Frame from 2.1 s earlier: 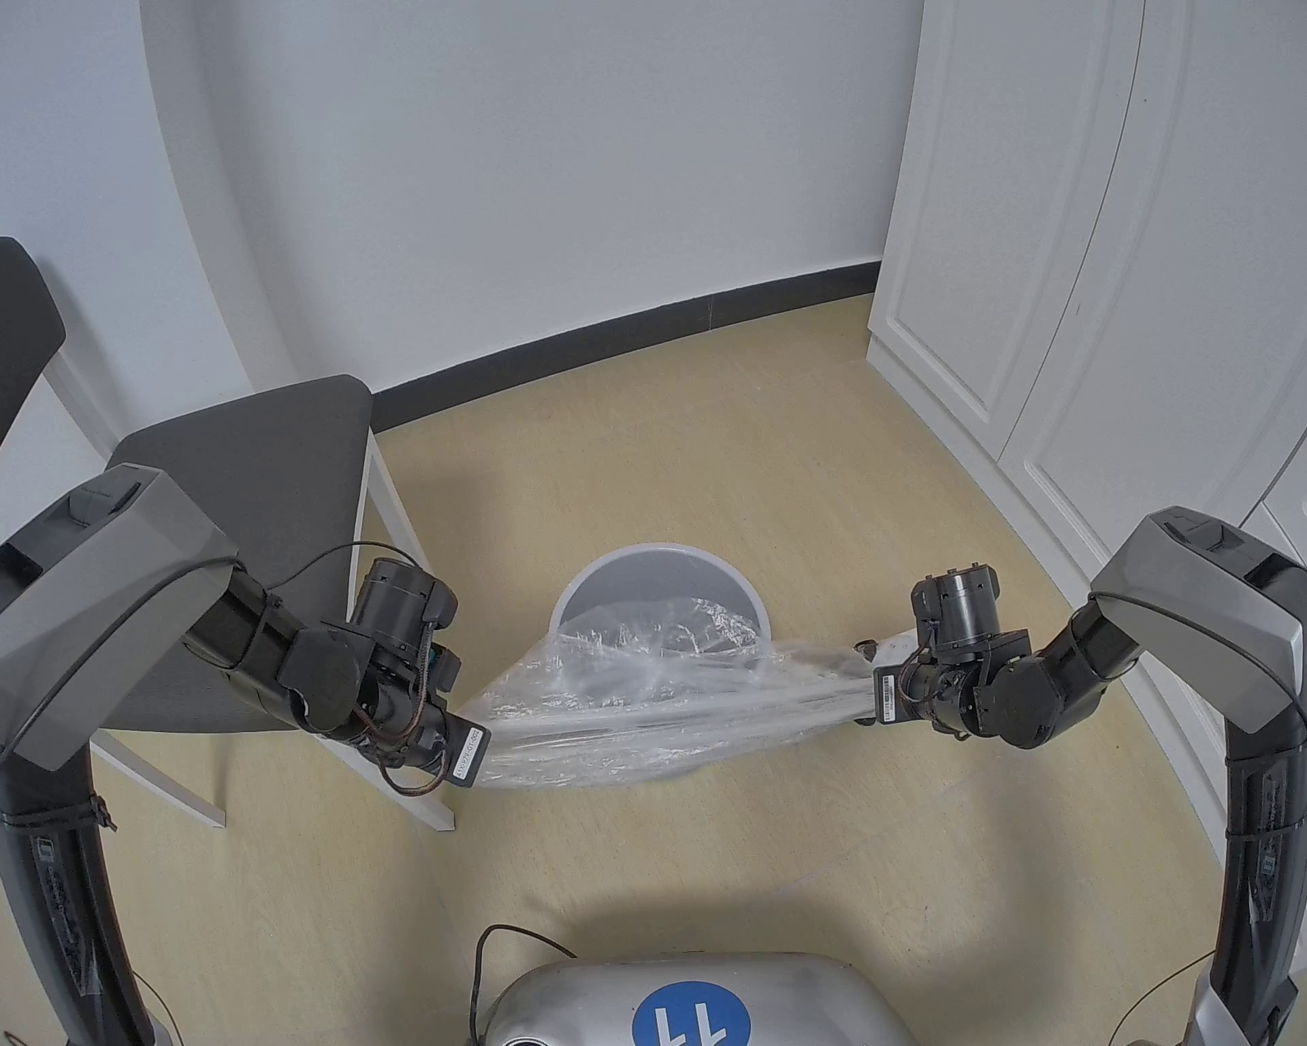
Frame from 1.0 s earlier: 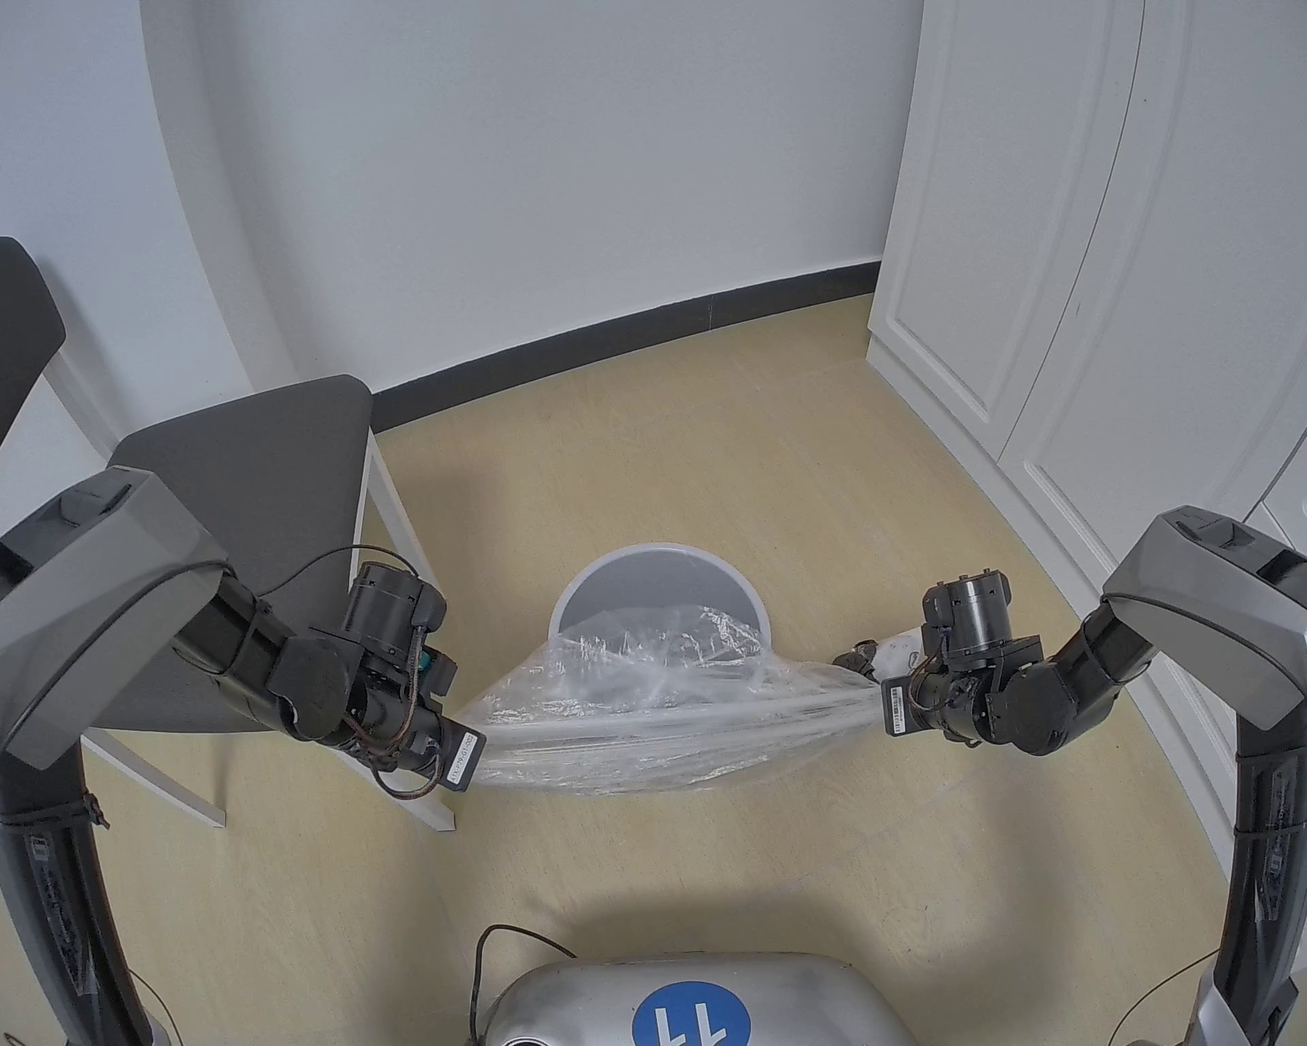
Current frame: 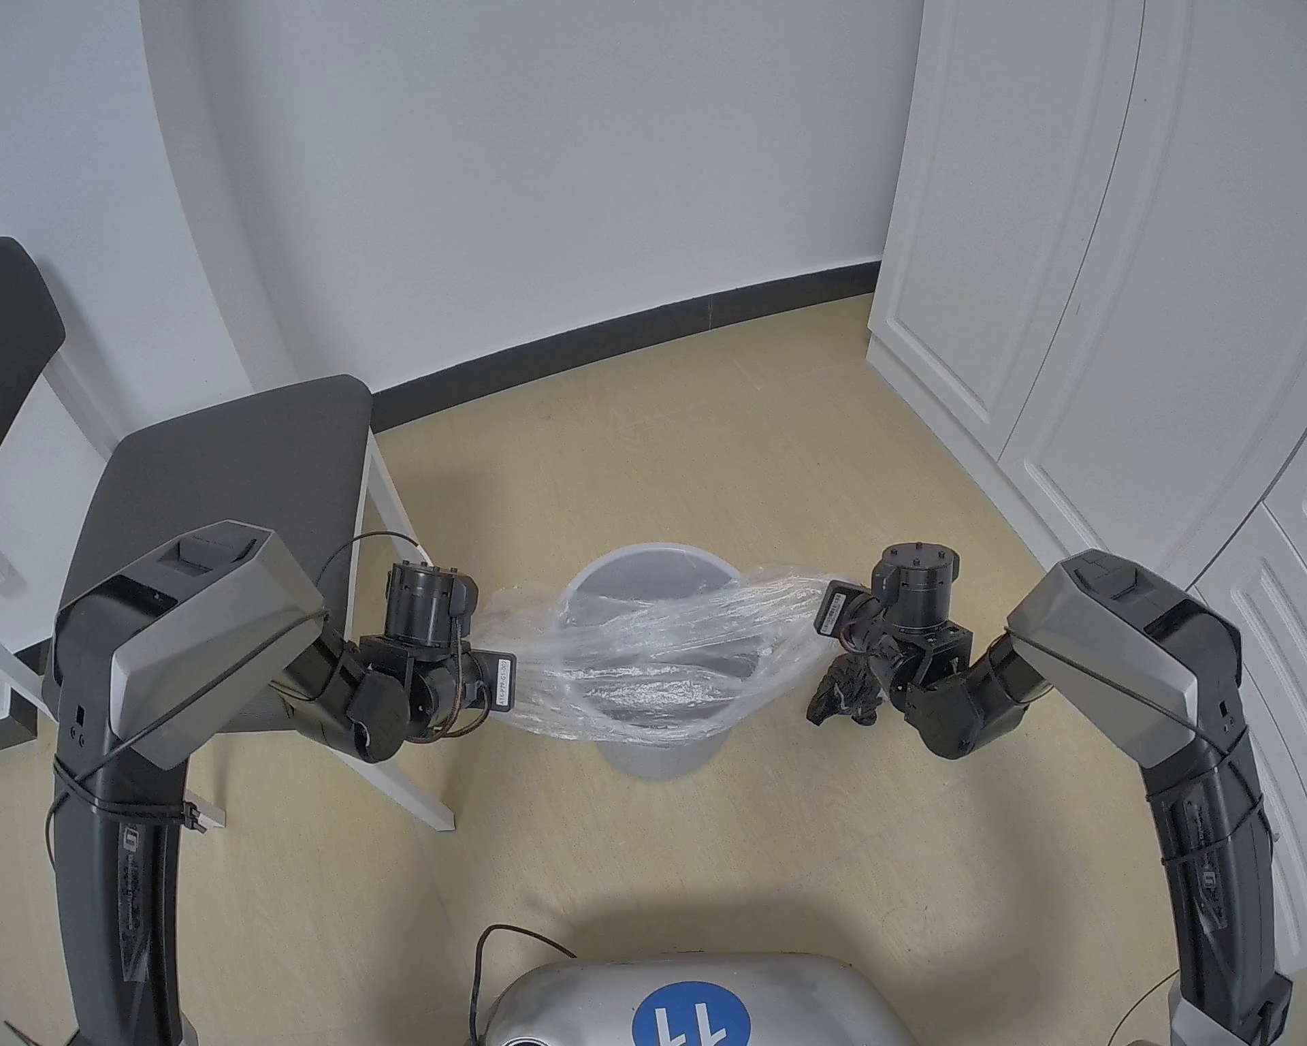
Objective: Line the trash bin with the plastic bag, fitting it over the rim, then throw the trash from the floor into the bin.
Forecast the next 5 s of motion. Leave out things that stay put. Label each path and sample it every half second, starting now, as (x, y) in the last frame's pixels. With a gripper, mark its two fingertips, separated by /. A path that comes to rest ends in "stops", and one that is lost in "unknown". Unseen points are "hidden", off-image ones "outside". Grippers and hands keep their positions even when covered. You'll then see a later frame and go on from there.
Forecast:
clear plastic bag: (658, 658) (664, 683) (667, 690) (666, 708) (668, 714) (671, 715) (673, 717) (677, 720) (686, 715) (696, 708) (708, 692)
robot's left gripper: (479, 662)/(484, 663) (511, 666)/(516, 666) (507, 673)/(512, 674) (499, 717)/(504, 718) (500, 701)/(505, 702) (490, 705)/(495, 705) (506, 710)/(511, 711) stops
robot's right gripper: (847, 584)/(851, 585) (802, 586)/(806, 588) (840, 608)/(843, 610) (848, 680)/(851, 680) (854, 693)/(858, 692) (875, 683)/(879, 682) (867, 695)/(871, 694) (844, 719)/(917, 689) (835, 727)/(885, 720) (894, 710)/(937, 707) (919, 682)/(955, 674)

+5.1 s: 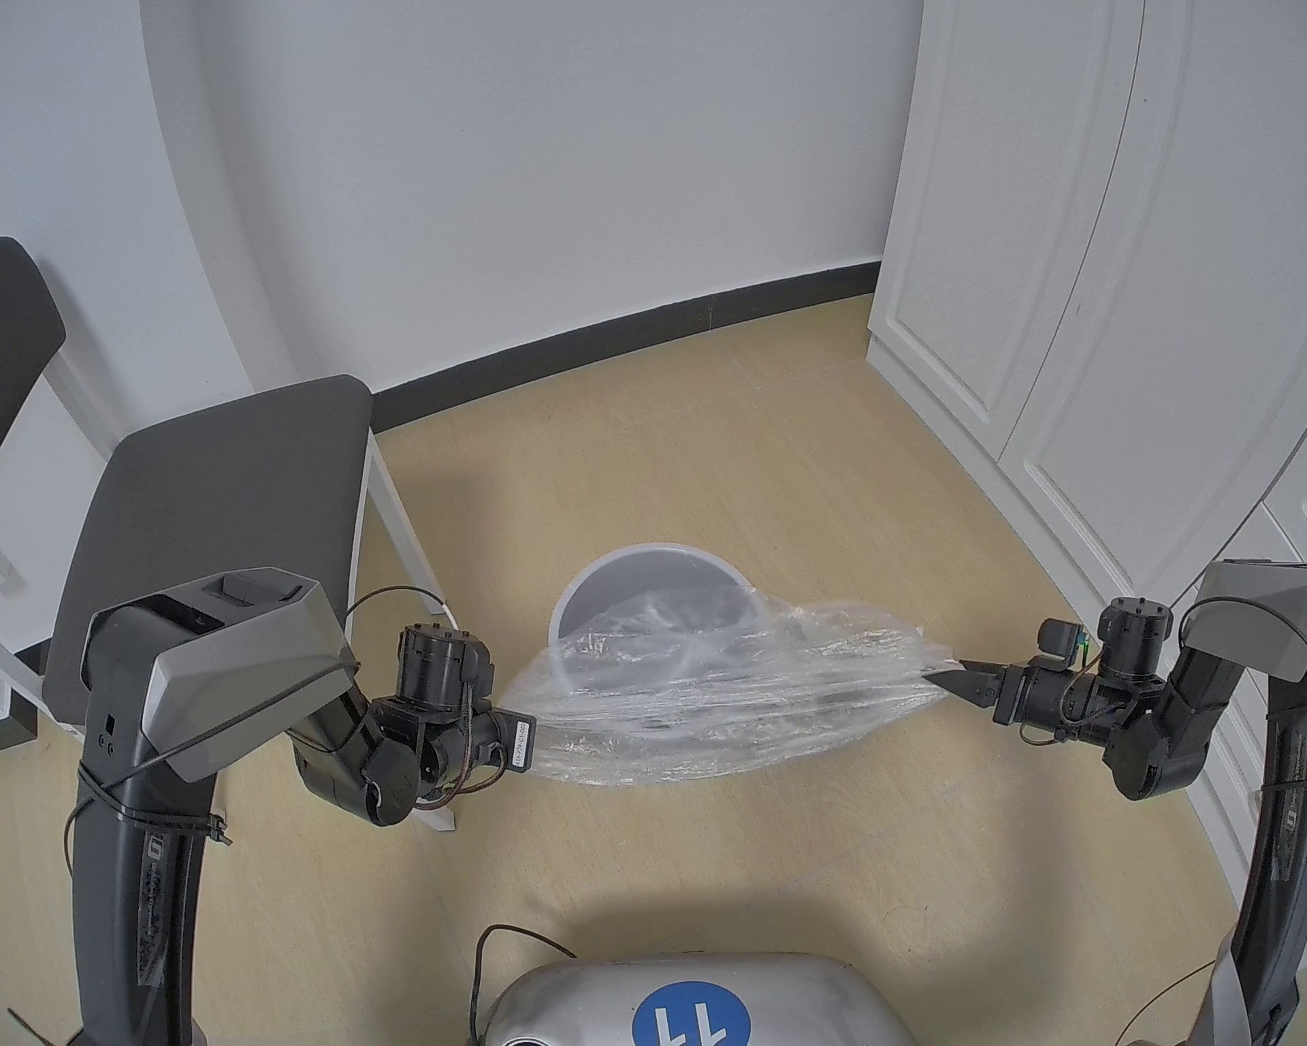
clear plastic bag: (711, 688) (696, 699) (692, 699) (690, 693) (689, 694) (686, 697) (684, 697) (682, 697) (680, 697) (681, 696) (689, 688)
robot's left gripper: (505, 715)/(510, 716) (505, 715)/(509, 716) (512, 709)/(517, 710) (515, 691)/(519, 692) (465, 699)/(551, 722) (472, 719)/(552, 752) (453, 692)/(538, 733) (451, 676)/(538, 719) stops
robot's right gripper: (926, 672)/(960, 666) (933, 675)/(952, 679) (875, 655)/(911, 647) (889, 588)/(968, 561) (858, 621)/(941, 580) (824, 657)/(908, 611) (743, 672)/(822, 607) (718, 694)/(784, 614) (742, 730)/(796, 647) (757, 715)/(808, 638) (771, 635)/(774, 631)

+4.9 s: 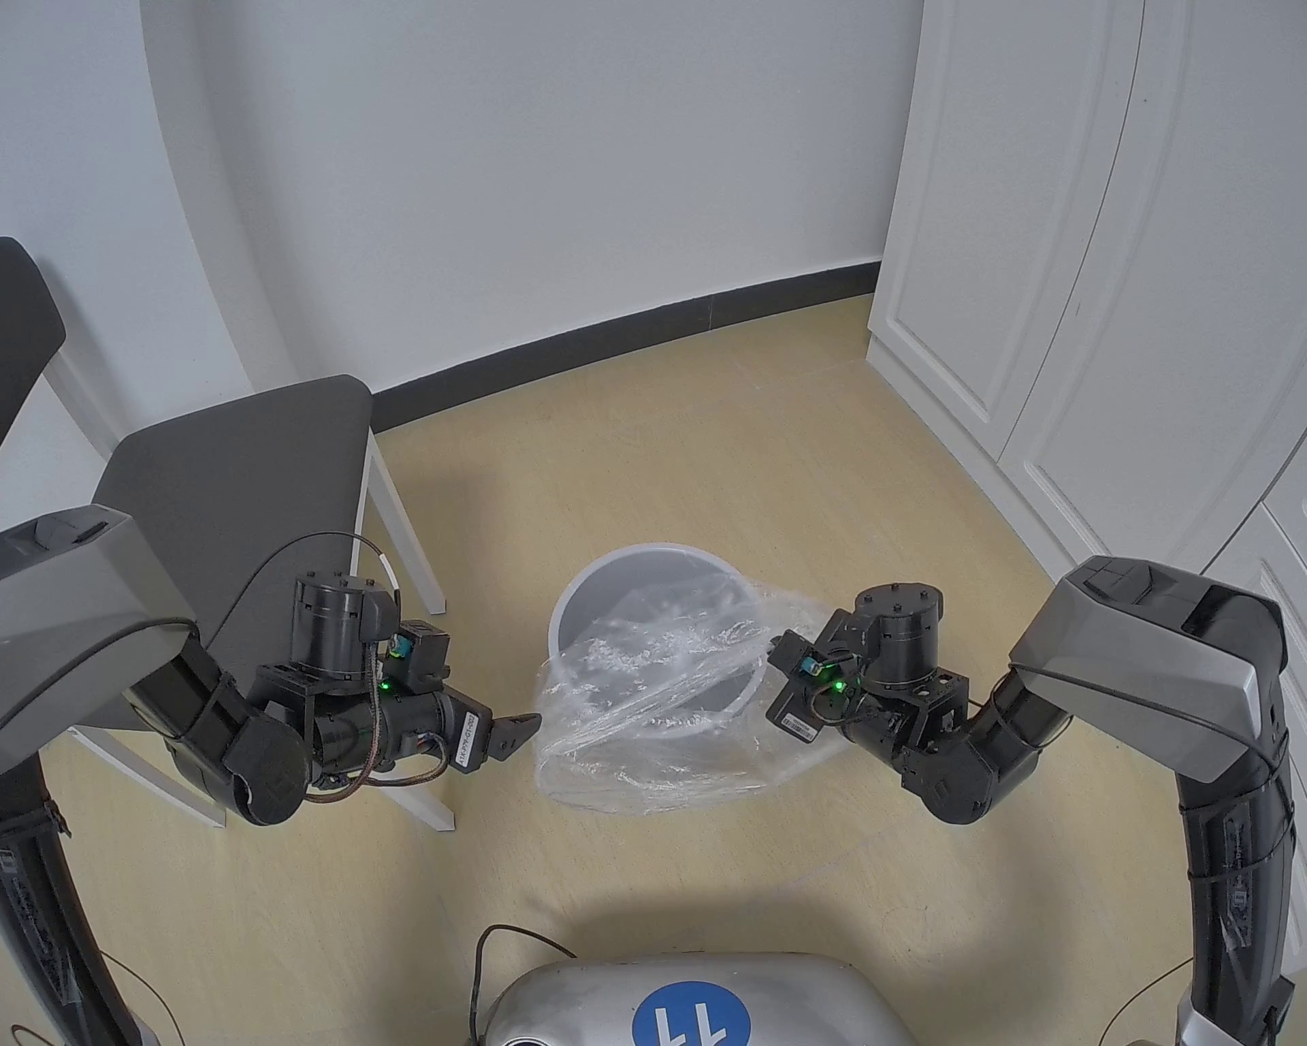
clear plastic bag: (684, 695) (711, 663) (717, 639) (698, 626) (696, 623) (695, 625) (693, 633) (696, 637) (696, 637) (696, 642) (686, 635)
robot's left gripper: (446, 673)/(534, 718) (445, 664)/(534, 709) (447, 665)/(535, 710) (443, 656)/(533, 700) (458, 657)/(548, 703) (505, 687)/(598, 744) (527, 682)/(626, 732) (561, 690)/(659, 740) (593, 639)/(688, 684) (604, 614)/(663, 639) (609, 573)/(614, 575)
robot's right gripper: (773, 647)/(776, 642) (759, 560)/(762, 556) (707, 484)/(711, 481) (643, 526)/(647, 523) (630, 520)/(635, 518) (585, 530)/(679, 488) (613, 554)/(704, 508) (740, 575)/(839, 544) (842, 534)/(938, 526) (869, 517)/(964, 513) (882, 503)/(976, 502)

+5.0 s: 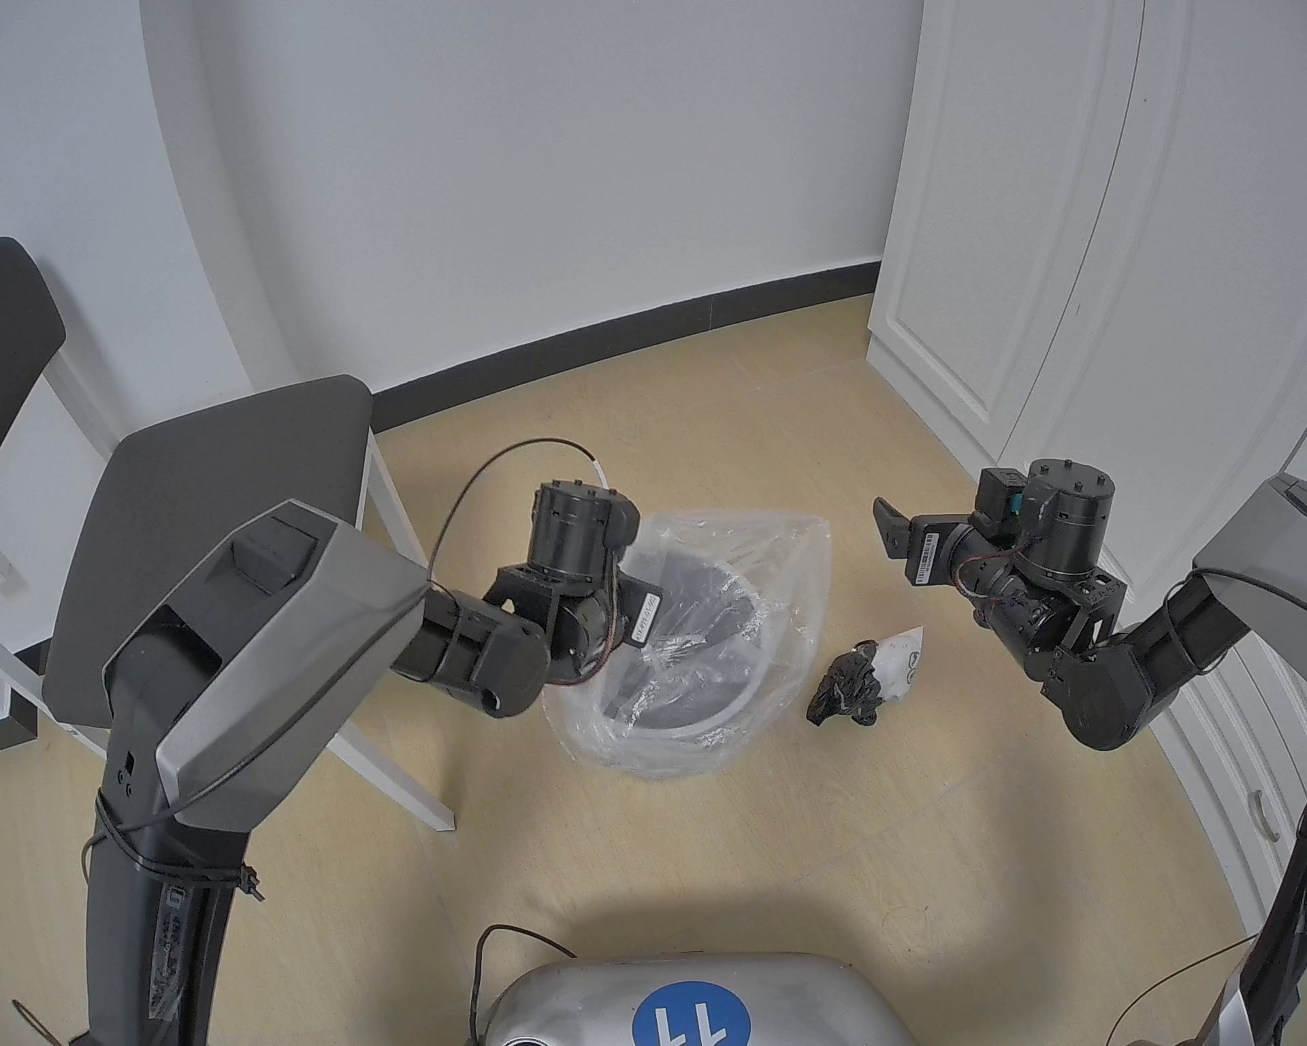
clear plastic bag: (686, 635) (674, 611) (668, 607) (659, 623) (653, 636) (652, 642) (651, 648) (653, 648) stops
robot's left gripper: (609, 573)/(614, 575) (552, 506)/(557, 507) (513, 509)/(518, 510) (495, 553)/(500, 553) (489, 610)/(494, 610) (488, 641)/(493, 642) (493, 665)/(498, 666) (435, 666)/(521, 680) (435, 618)/(529, 644) (498, 556)/(596, 588) (515, 625)/(605, 668)
robot's right gripper: (882, 503)/(976, 502) (879, 503)/(974, 501) (875, 504)/(969, 502) (871, 510)/(965, 508) (870, 514)/(963, 512) (870, 519)/(962, 516) (869, 531)/(961, 527) (871, 530)/(962, 527) (873, 522)/(966, 519) (894, 522)/(987, 514) (929, 503)/(1020, 498)

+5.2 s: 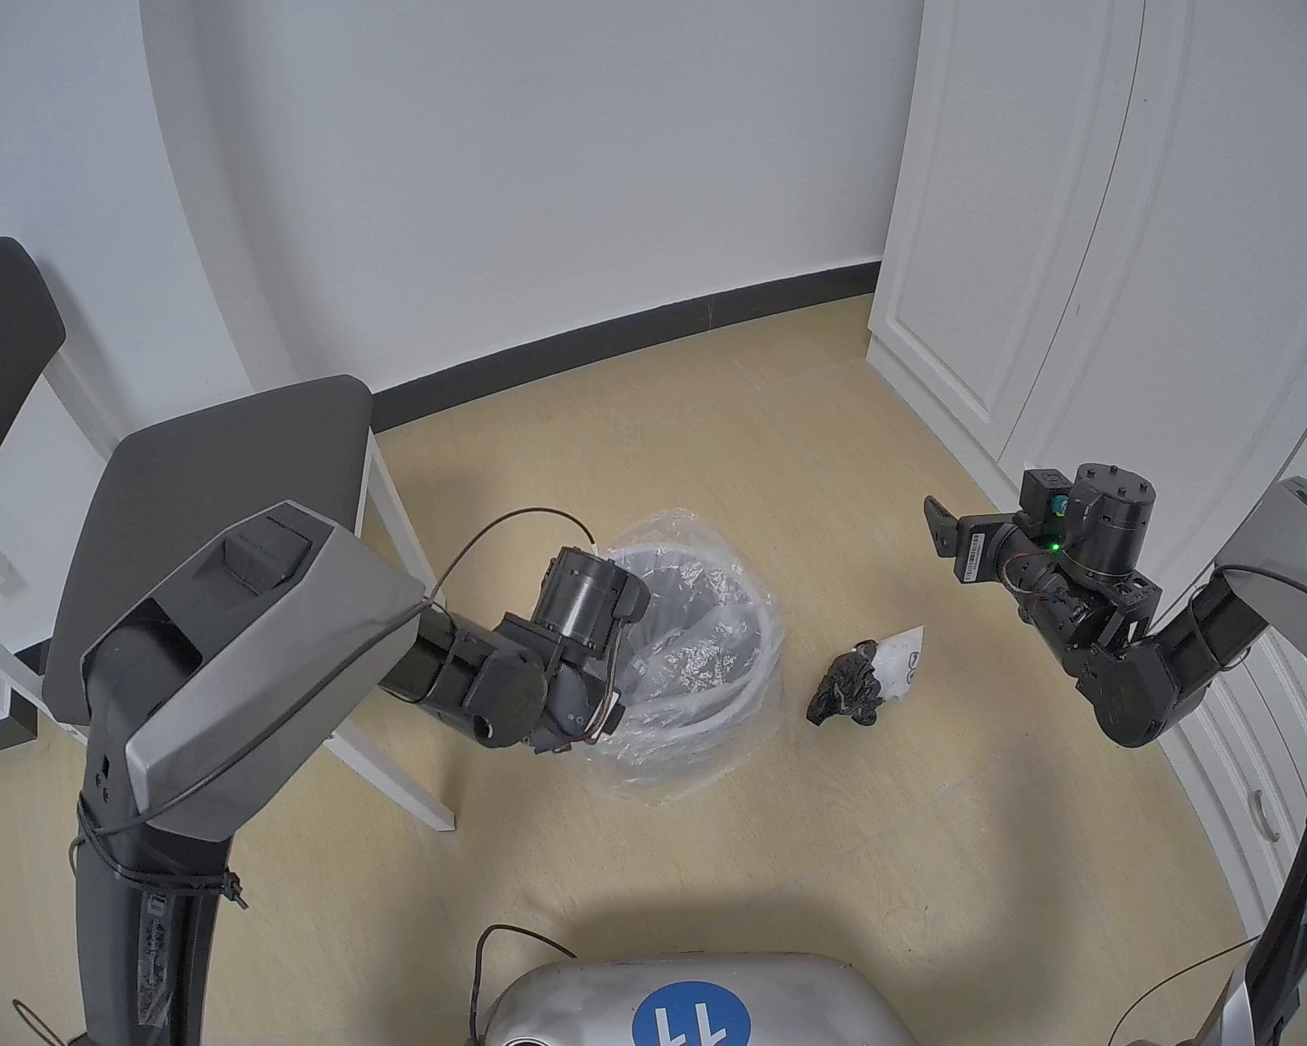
robot's left gripper: (506, 655)/(596, 702) (483, 698)/(575, 747) (531, 624)/(628, 666) (524, 664)/(614, 704) (518, 705)/(606, 746) (531, 716)/(616, 756) (537, 730)/(620, 768) (535, 750)/(623, 785) (527, 738)/(625, 766) (500, 701)/(606, 719) (425, 583)/(538, 585)
robot's right gripper: (931, 501)/(1023, 496) (948, 500)/(1038, 497) (951, 498)/(1041, 495) (950, 503)/(1040, 498) (946, 508)/(1036, 502) (942, 520)/(1031, 511) (930, 539)/(1019, 526) (913, 559)/(1001, 541) (852, 578)/(943, 567) (776, 547)/(876, 545) (717, 547)/(822, 550)

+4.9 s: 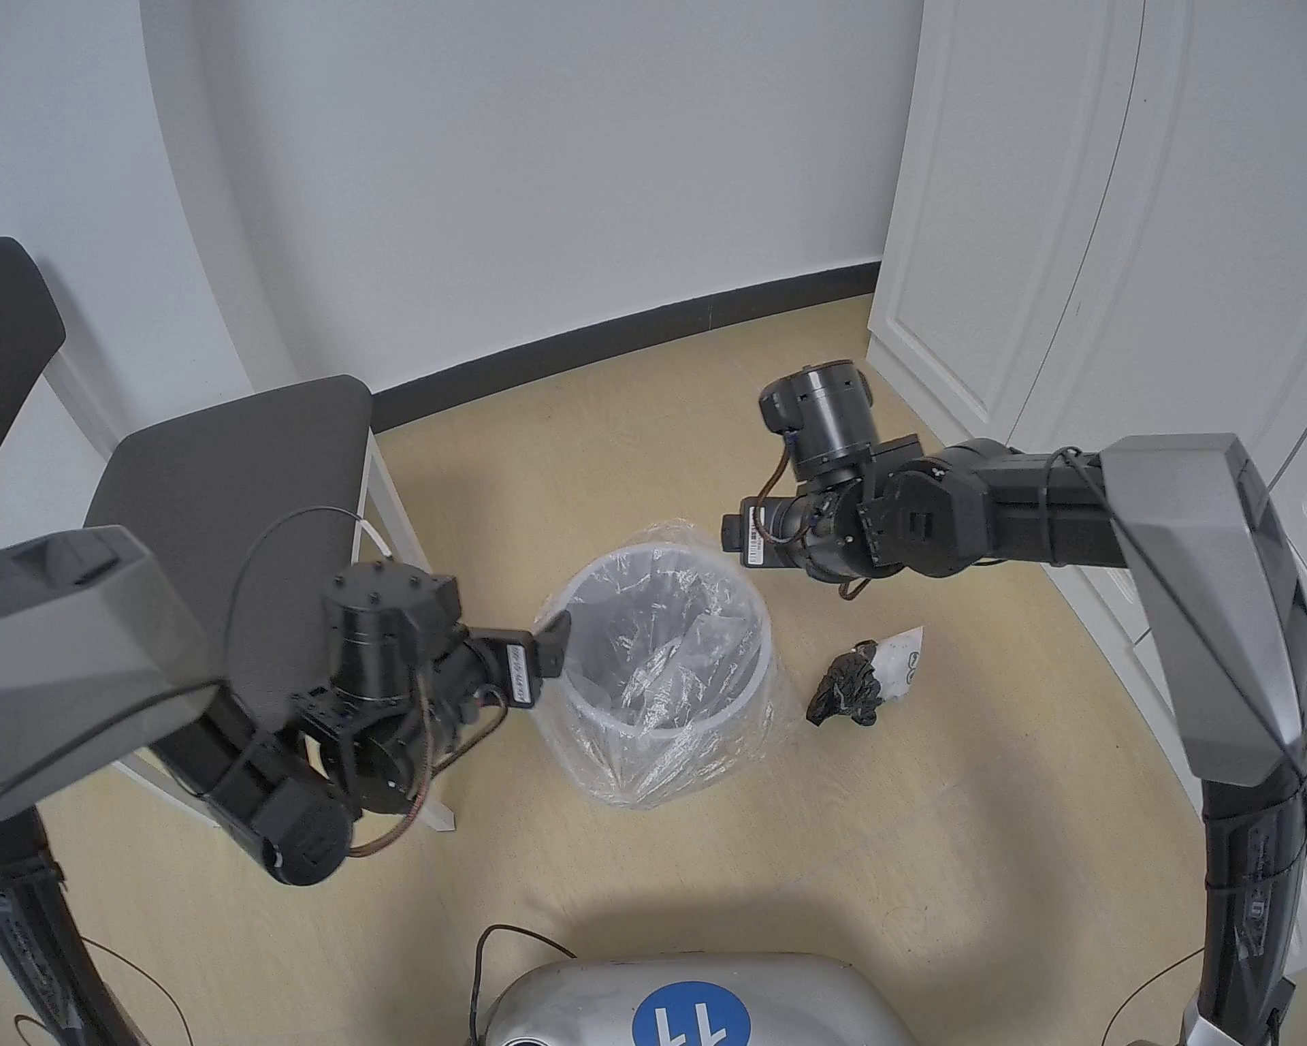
robot's left gripper: (449, 612)/(561, 618) (368, 525)/(485, 519) (358, 512)/(476, 504) (357, 513)/(475, 506) (356, 516)/(474, 511) (352, 515)/(470, 509) (348, 515)/(466, 509) (350, 526)/(467, 521) stops
robot's right gripper: (731, 534)/(836, 535) (676, 596)/(776, 615) (671, 607)/(769, 626) (683, 613)/(775, 632) (715, 620)/(763, 632) (745, 628)/(749, 629) (784, 655)/(788, 656) (785, 697)/(790, 697) (787, 704)/(792, 705) (793, 706)/(797, 707) (765, 724)/(845, 735)

